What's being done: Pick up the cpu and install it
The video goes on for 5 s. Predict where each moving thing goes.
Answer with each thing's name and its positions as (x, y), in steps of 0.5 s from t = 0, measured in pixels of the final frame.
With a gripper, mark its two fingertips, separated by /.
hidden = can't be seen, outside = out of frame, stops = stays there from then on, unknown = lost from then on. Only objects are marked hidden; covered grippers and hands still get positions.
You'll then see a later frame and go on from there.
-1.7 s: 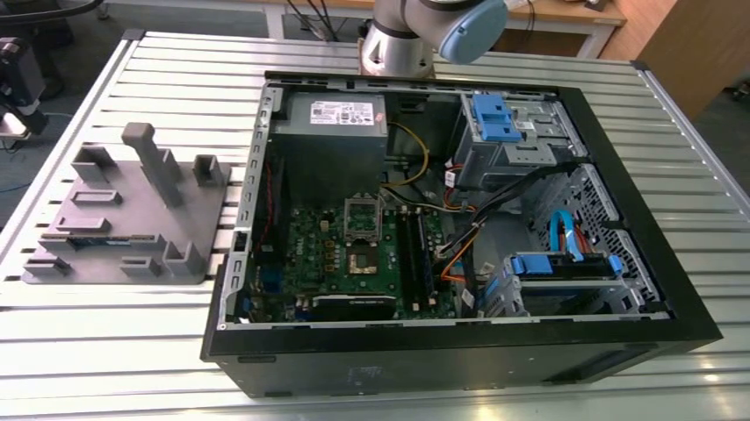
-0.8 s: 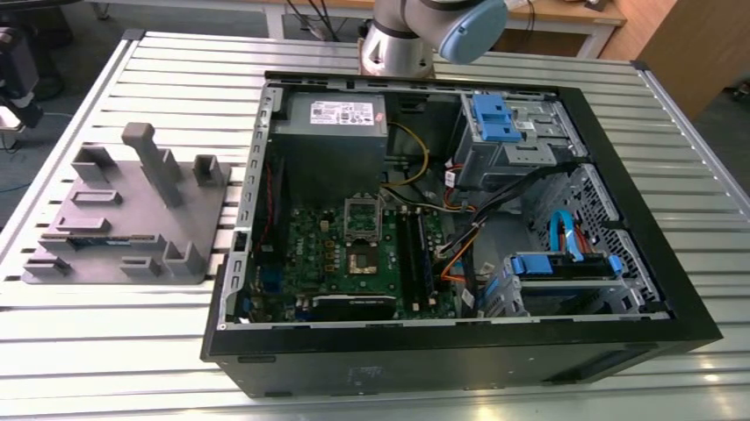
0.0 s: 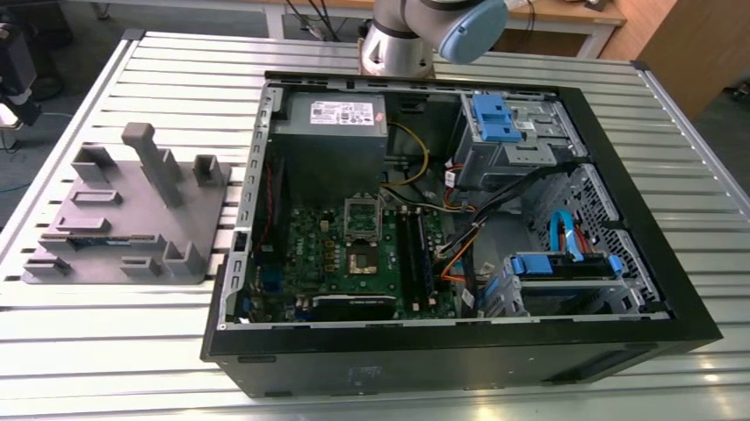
gripper: (40, 129)/(4, 128) (40, 129)/(4, 128) (38, 127)/(2, 126) (34, 122)/outside (30, 116)/outside (25, 110)/outside (20, 103)/outside (14, 96)/outside (10, 91)/outside stops

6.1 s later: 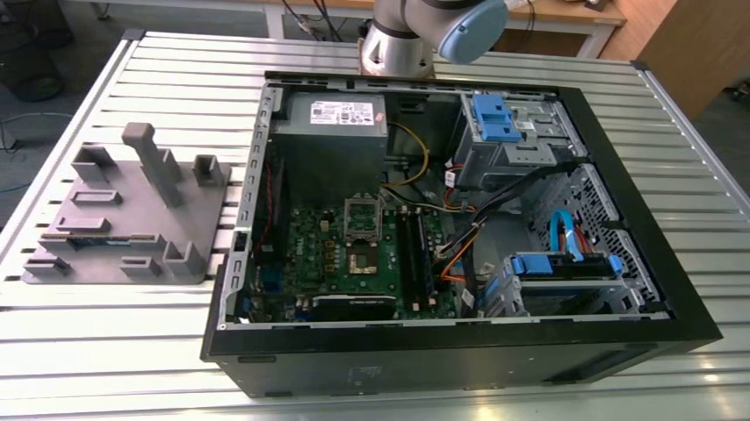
silver square CPU chip: hidden hidden hidden hidden hidden hidden hidden (1, 83) (6, 82) (11, 82) (17, 81)
gripper: (7, 91)/outside (7, 91)/outside (7, 91)/outside (11, 92)/outside (17, 92)/outside (24, 92)/outside (31, 93)/outside (38, 93)/outside (45, 93)/(5, 92) (52, 94)/(12, 92) (58, 94)/(18, 93)

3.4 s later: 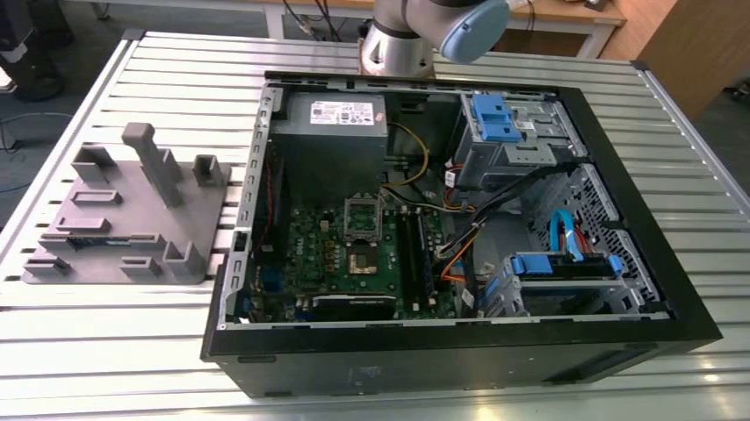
silver square CPU chip: (0, 83) (5, 82) (10, 82) (15, 81) (22, 81) (28, 81) (35, 81) (41, 81) (47, 81) (53, 81) (60, 82)
gripper: (37, 93)/outside (44, 93)/(4, 92) (50, 94)/(11, 92) (57, 94)/(17, 93) (63, 94)/(23, 93) (68, 94)/(29, 93) (75, 95)/(35, 93) (80, 95)/(41, 94) (86, 95)/(47, 94) (92, 95)/(52, 94) (98, 95)/(58, 94)

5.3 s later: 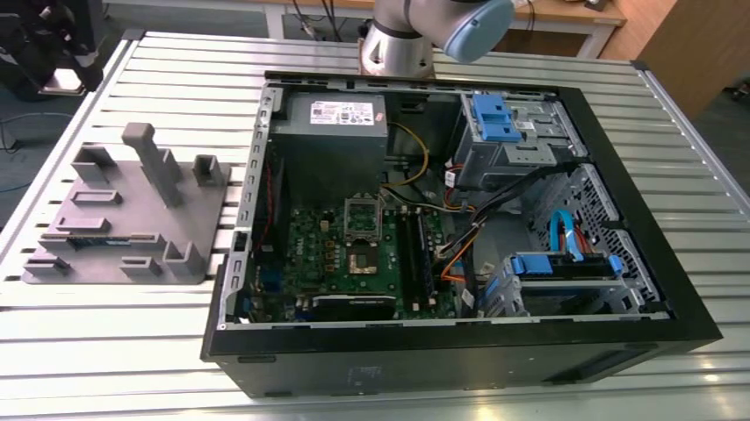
silver square CPU chip: (63, 82) (70, 82) (76, 82) (82, 82) (89, 83) (97, 83) (104, 83) (111, 84) (117, 85) (123, 86) (130, 87)
gripper: (101, 96)/(62, 94) (107, 96)/(68, 95) (113, 96)/(74, 95) (119, 96)/(80, 95) (125, 97)/(86, 95) (132, 97)/(93, 95) (139, 97)/(100, 96) (145, 97)/(107, 96) (153, 98)/(114, 96) (159, 98)/(121, 97) (165, 99)/(127, 98)

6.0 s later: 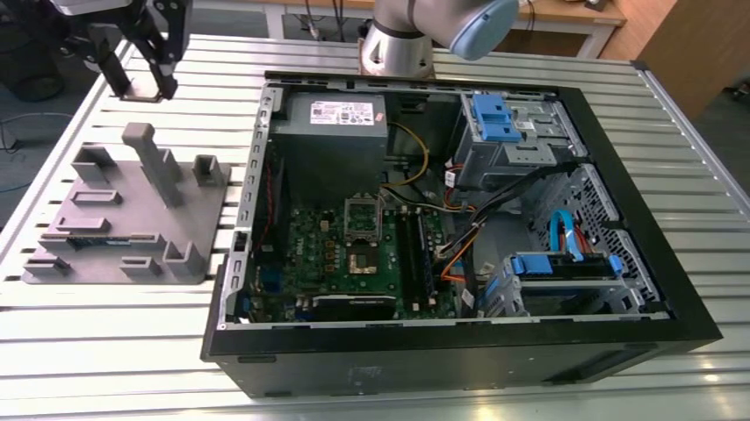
silver square CPU chip: (142, 89) (150, 91) (157, 93) (164, 93) (171, 94) (178, 95) (185, 95) (192, 96) (200, 96) (208, 97) (216, 97)
gripper: (174, 104)/(136, 102) (180, 105)/(142, 103) (188, 106)/(149, 104) (194, 107)/(156, 105) (201, 107)/(163, 106) (208, 108)/(170, 106) (215, 108)/(177, 107) (221, 109)/(183, 107) (227, 109)/(190, 108) (235, 110)/(197, 108) (244, 110)/(206, 108)

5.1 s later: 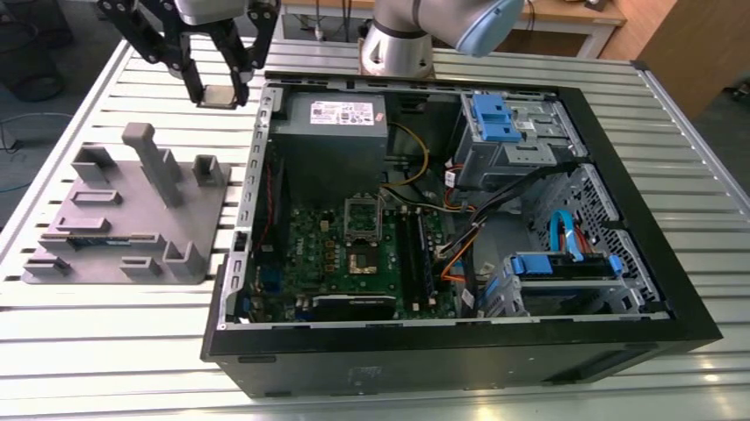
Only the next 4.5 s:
silver square CPU chip: (218, 97) (222, 97) (224, 97) (225, 97) (233, 98) (240, 98) (248, 99) (256, 99) (264, 100) (273, 100)
gripper: (246, 110)/(208, 108) (250, 110)/(212, 109) (250, 110)/(213, 109) (252, 110)/(214, 109) (259, 111)/(221, 109) (266, 112)/(229, 110) (274, 112)/(237, 110) (282, 112)/(245, 110) (289, 113)/(252, 111) (297, 113)/(260, 111)

